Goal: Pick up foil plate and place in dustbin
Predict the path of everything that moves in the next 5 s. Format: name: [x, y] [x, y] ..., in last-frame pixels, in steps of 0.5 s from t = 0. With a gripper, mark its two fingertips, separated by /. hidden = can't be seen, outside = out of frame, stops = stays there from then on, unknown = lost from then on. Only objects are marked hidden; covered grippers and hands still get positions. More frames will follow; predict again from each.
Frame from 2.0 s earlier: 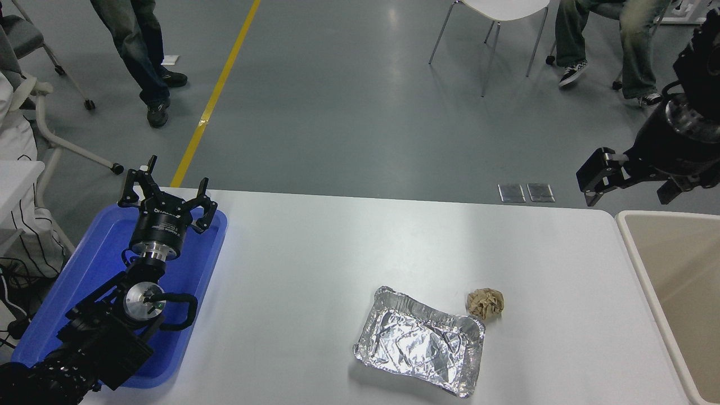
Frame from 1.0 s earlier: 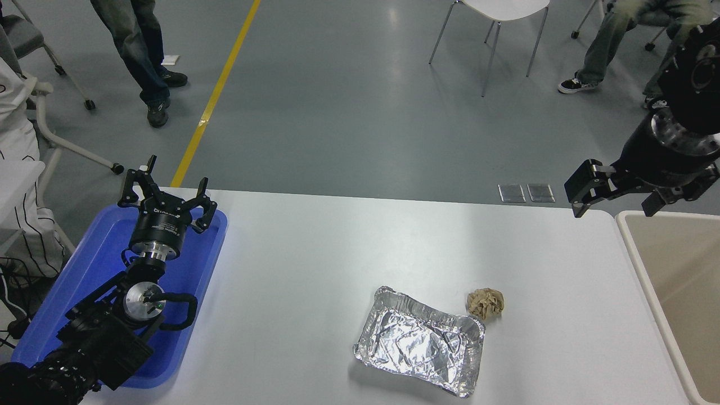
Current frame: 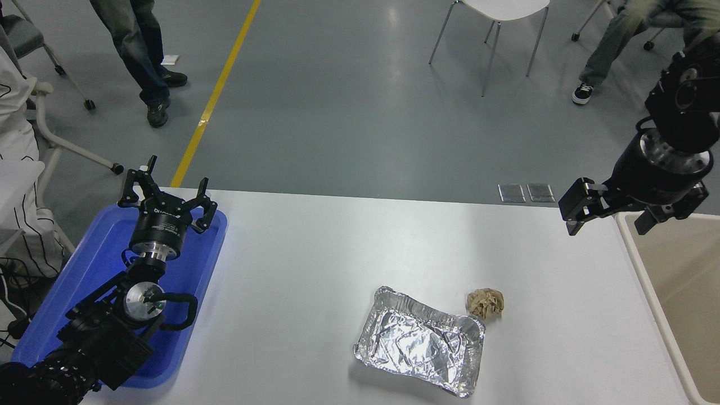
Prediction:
silver foil tray: [421, 342] [421, 342] [421, 342] [421, 342] [421, 342] [421, 342] [421, 342] [419, 342] [410, 345] [417, 339] [440, 315]
robot's right gripper: [576, 227]/[640, 228] [563, 254]/[625, 256] [524, 290]/[577, 296] [493, 324]/[541, 333] [472, 340]/[512, 353] [468, 334]/[507, 350] [457, 340]/[491, 355] [460, 359]/[468, 362] [465, 368]/[465, 368] [476, 360]/[476, 360] [500, 336]/[500, 336]

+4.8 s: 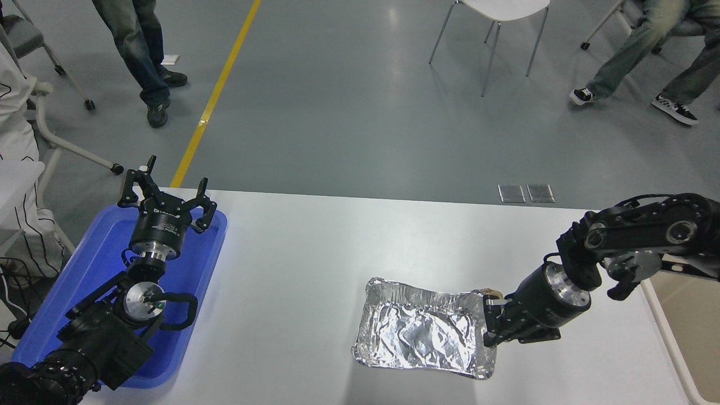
silver foil tray: [428, 330] [454, 298] [501, 231] [535, 193] [557, 179] [627, 201] [692, 231] [719, 255] [719, 264] [719, 273] [719, 283]
robot's right gripper: [487, 346]/[487, 346] [520, 313]/[520, 313] [572, 246]/[572, 246] [615, 191]/[615, 191] [641, 177]/[641, 177] [708, 200]/[708, 200] outside outside outside outside outside

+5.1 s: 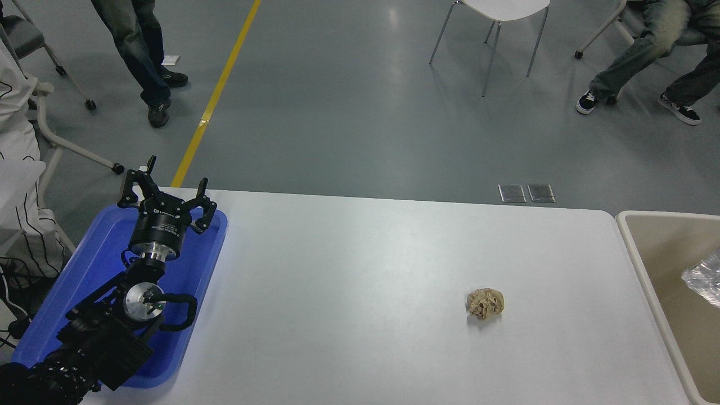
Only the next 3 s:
robot's right gripper: outside outside outside outside outside [686, 252]/outside [657, 215]/outside

